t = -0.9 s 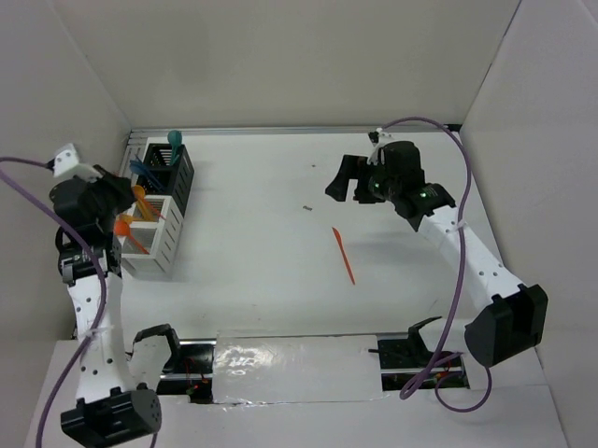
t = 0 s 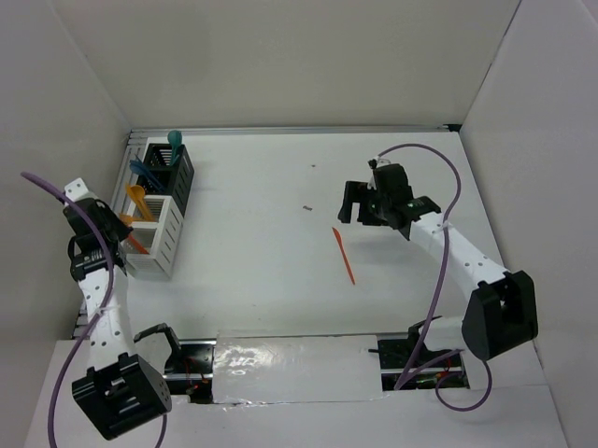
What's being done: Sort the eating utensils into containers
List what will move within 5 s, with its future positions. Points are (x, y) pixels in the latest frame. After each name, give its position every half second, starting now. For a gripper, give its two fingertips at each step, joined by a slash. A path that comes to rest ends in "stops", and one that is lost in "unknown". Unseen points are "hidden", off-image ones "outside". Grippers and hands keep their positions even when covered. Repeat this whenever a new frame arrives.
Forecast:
orange plastic knife: (343, 255) (343, 255) (341, 254) (338, 252) (320, 255) (304, 254) (295, 249) (264, 224) (175, 198) (117, 211) (131, 236)
robot's left gripper: (113, 224)/(116, 222) (107, 224)/(132, 208) (146, 201)/(174, 193) (173, 209)/(199, 206) (229, 247)/(248, 242) (265, 251)/(283, 244) (287, 241)/(303, 235) (298, 228)/(298, 228) (150, 173)/(150, 173) (104, 192)/(105, 192) (122, 219)/(124, 218)
robot's right gripper: (340, 216)/(369, 218) (337, 241)/(359, 241) (343, 263)/(356, 261) (343, 261)/(343, 261) (323, 275)/(323, 275) (308, 266)/(308, 266) (297, 254)/(297, 254) (291, 245)/(294, 244) (308, 201)/(337, 205) (322, 194)/(353, 198) (325, 193)/(355, 197)

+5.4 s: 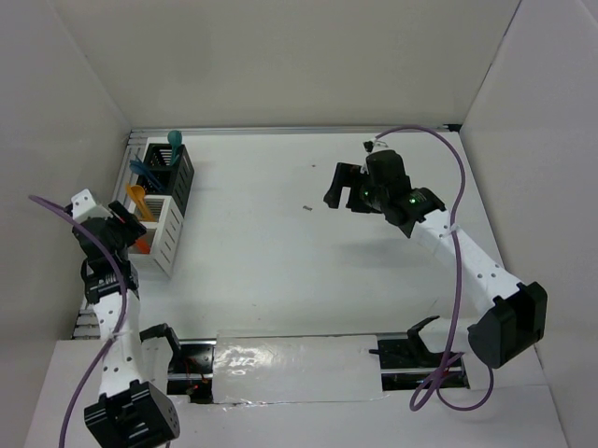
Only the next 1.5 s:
robot's left gripper: (110, 227)/(132, 214) (134, 180)/(169, 182) (174, 215)/(204, 228) (170, 238)/(201, 250)
robot's right gripper: (326, 197)/(356, 201) (337, 192)/(368, 195) (365, 208)/(397, 211) (372, 222)/(404, 225)

